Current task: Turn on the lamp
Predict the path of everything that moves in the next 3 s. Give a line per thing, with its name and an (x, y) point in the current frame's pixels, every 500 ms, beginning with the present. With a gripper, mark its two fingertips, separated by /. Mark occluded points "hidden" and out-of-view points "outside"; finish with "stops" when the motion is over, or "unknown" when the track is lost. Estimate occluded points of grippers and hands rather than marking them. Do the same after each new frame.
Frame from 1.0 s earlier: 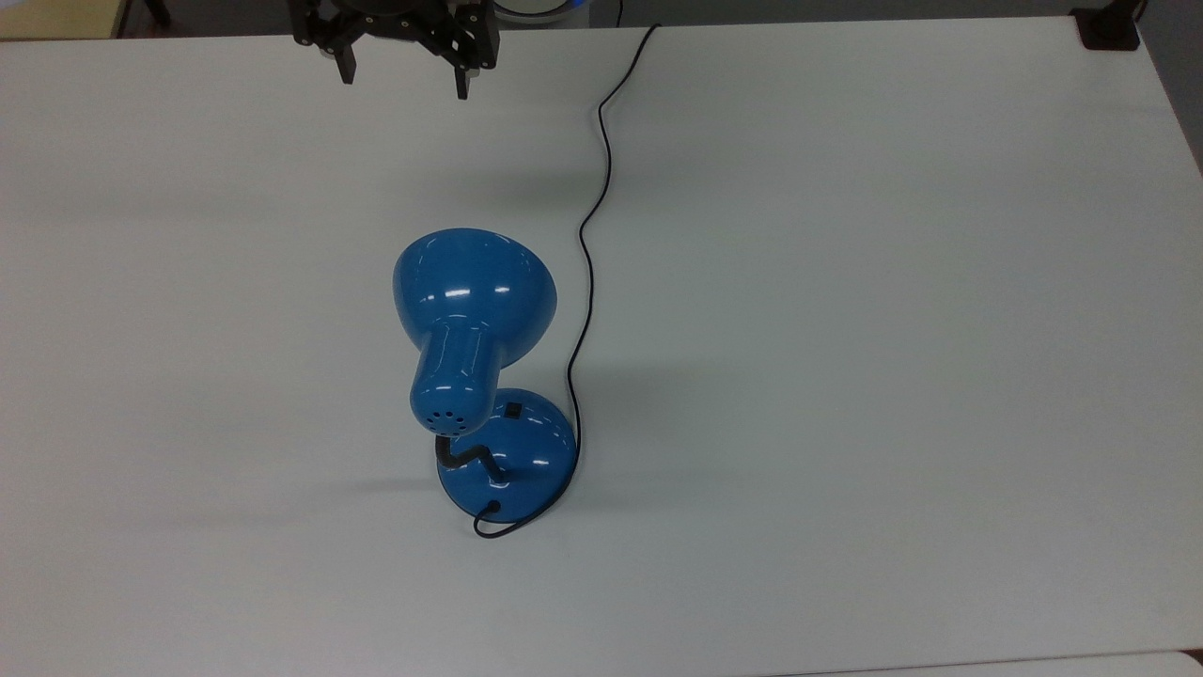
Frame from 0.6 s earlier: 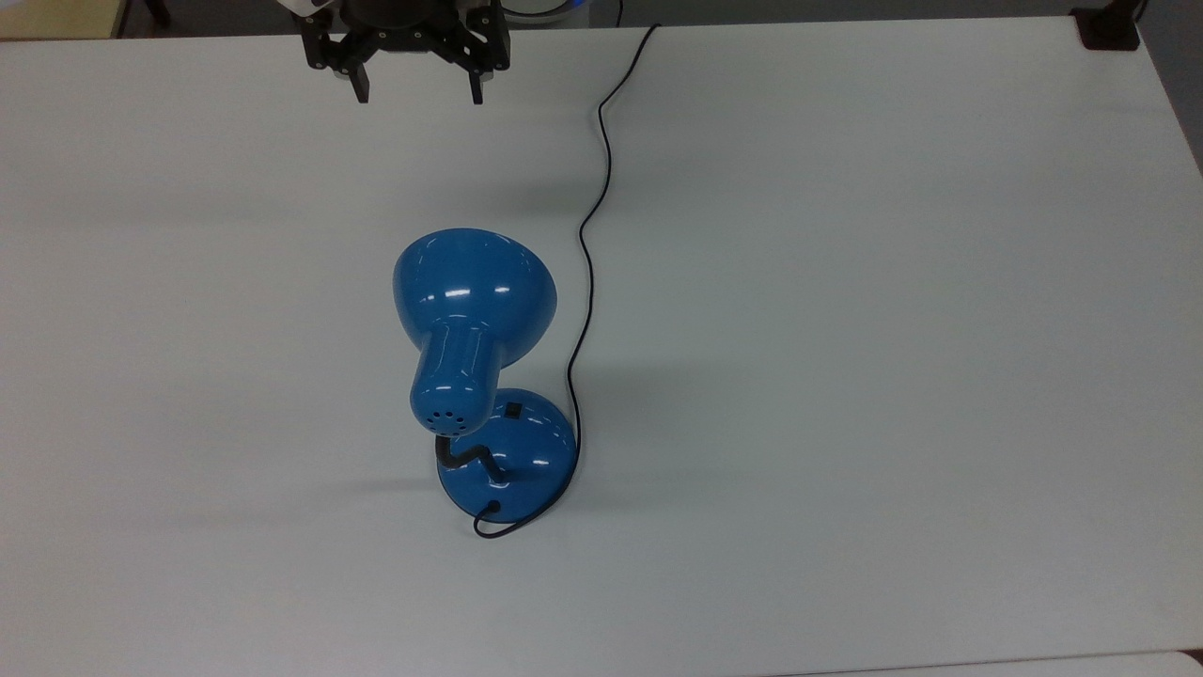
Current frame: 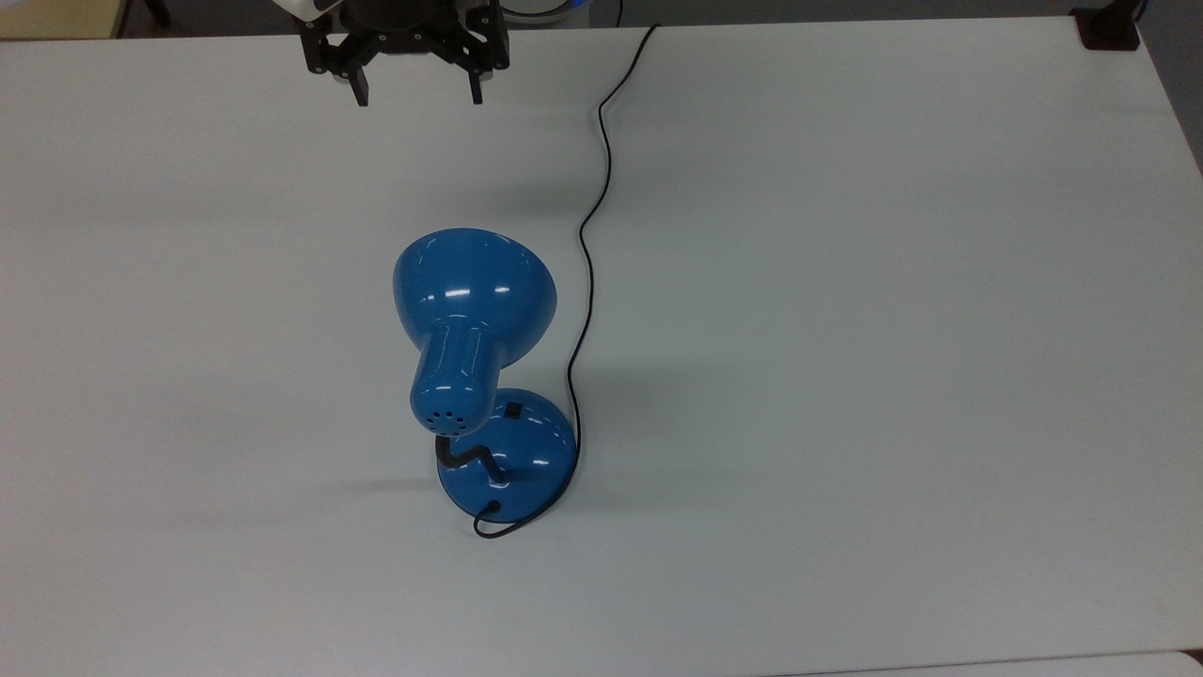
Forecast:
gripper: (369, 100)/(472, 98) (385, 131)/(473, 128) (477, 260)/(478, 260) (510, 369)/(511, 369) (510, 421)/(511, 421) (511, 430)/(512, 430) (468, 317)/(470, 317)

